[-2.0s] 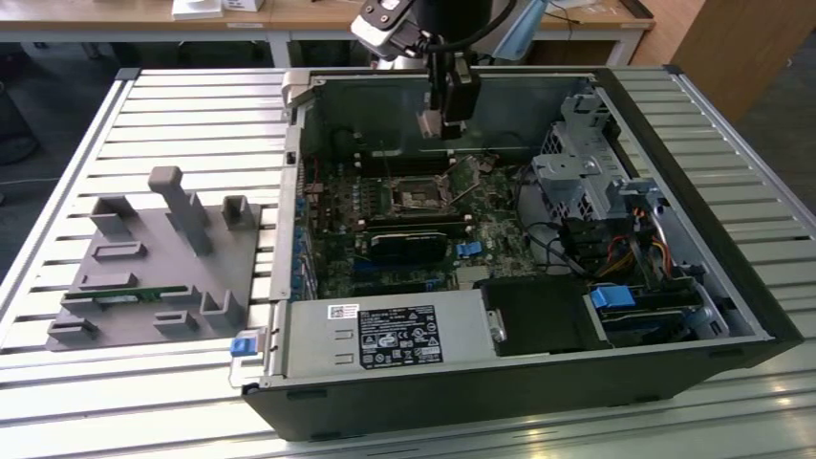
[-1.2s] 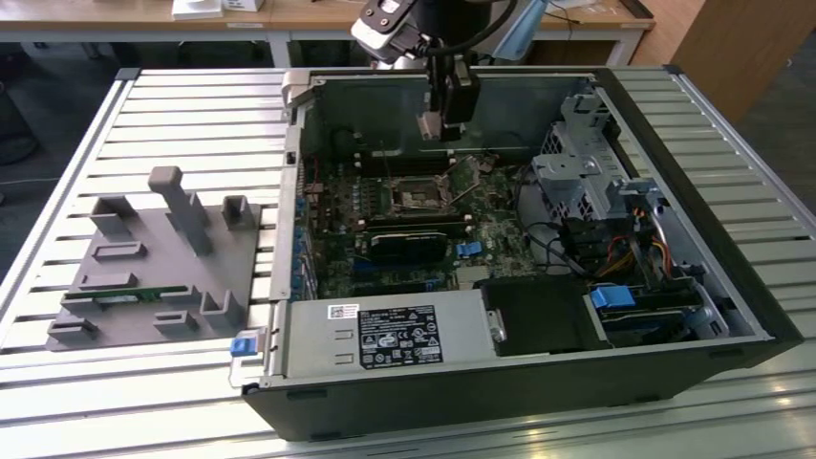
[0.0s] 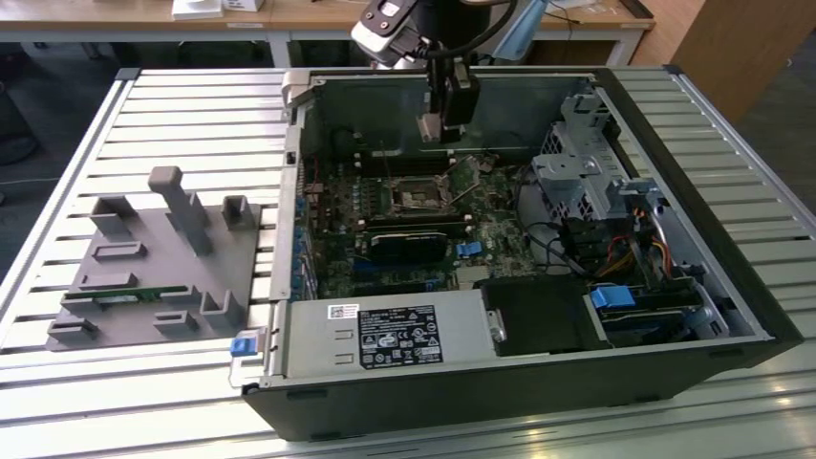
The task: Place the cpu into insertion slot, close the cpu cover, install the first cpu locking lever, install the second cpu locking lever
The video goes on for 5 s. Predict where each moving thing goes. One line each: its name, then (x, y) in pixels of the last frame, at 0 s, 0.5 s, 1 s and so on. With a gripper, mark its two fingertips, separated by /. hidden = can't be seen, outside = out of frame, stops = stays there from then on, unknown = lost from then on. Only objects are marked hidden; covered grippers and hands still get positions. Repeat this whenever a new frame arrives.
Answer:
silver CPU chip: (440, 126) (440, 127) (440, 128) (440, 129) (439, 130) (439, 132) (439, 134) (438, 136) (438, 138) stops
gripper: (447, 151)/(439, 126) (447, 152)/(439, 127) (447, 153)/(439, 128) (447, 154)/(439, 129) (447, 155)/(438, 130) (447, 156)/(438, 131) (446, 158)/(438, 133) (445, 159)/(437, 135) (444, 161)/(436, 137) stops

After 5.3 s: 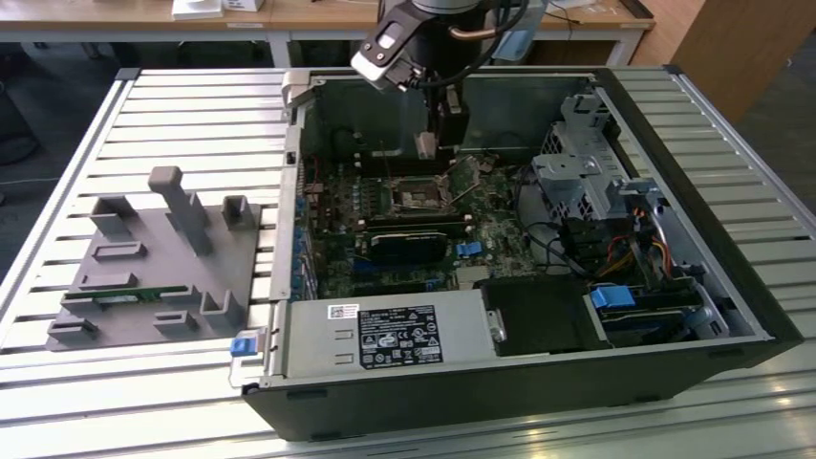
silver CPU chip: (436, 145) (435, 146) (435, 147) (434, 149) (433, 152) (432, 156) (431, 159) (430, 162) (429, 164) stops
gripper: (442, 168)/(436, 144) (442, 170)/(436, 146) (442, 171)/(435, 146) (440, 172)/(434, 148) (438, 175)/(433, 151) (437, 179)/(432, 156) (437, 183)/(431, 159) (433, 186)/(428, 162) (431, 189)/(426, 166) stops

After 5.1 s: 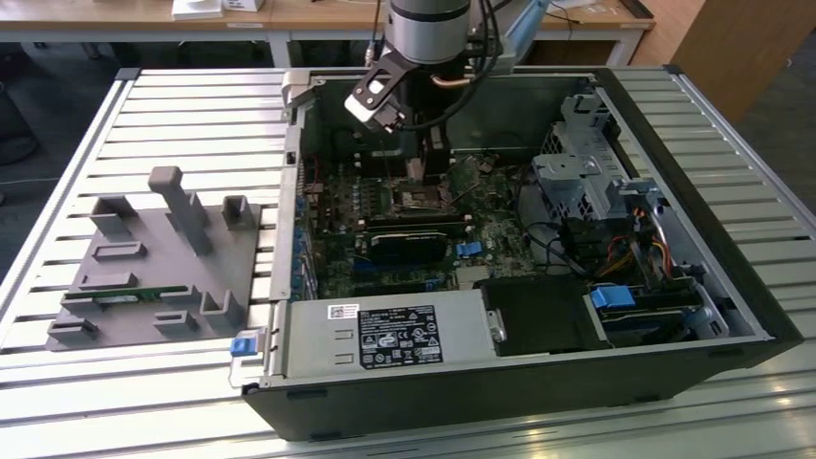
silver CPU chip: (426, 170) (425, 171) (424, 173) (423, 175) (422, 177) (422, 179) (422, 181) (421, 183) (421, 185) stops
gripper: (429, 192)/(425, 169) (428, 194)/(424, 170) (427, 195)/(422, 172) (426, 197)/(421, 174) (426, 199)/(421, 176) (426, 200)/(420, 177) (425, 201)/(420, 179) (425, 205)/(420, 182) stops

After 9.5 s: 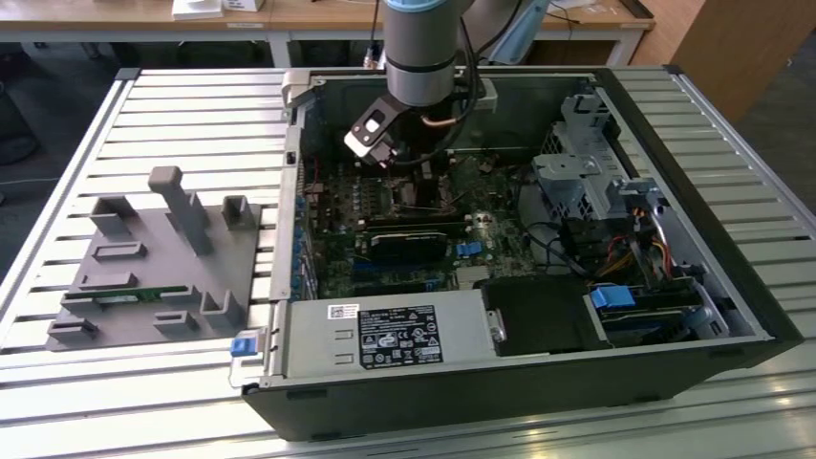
gripper: (422, 216)/(417, 190) (422, 211)/(418, 186) (422, 206)/(418, 189) (420, 202)/(419, 194) (420, 198)/(420, 197) stops

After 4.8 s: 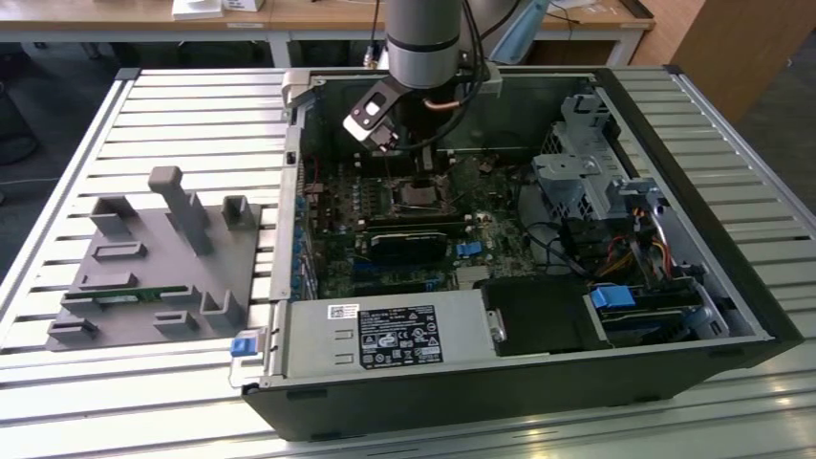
gripper: (420, 194)/(420, 194) (420, 194)/(420, 193) (420, 193)/(420, 192) (420, 192)/(420, 192) (421, 190)/(421, 189) (422, 182)/(421, 182) (423, 173)/(422, 173) stops

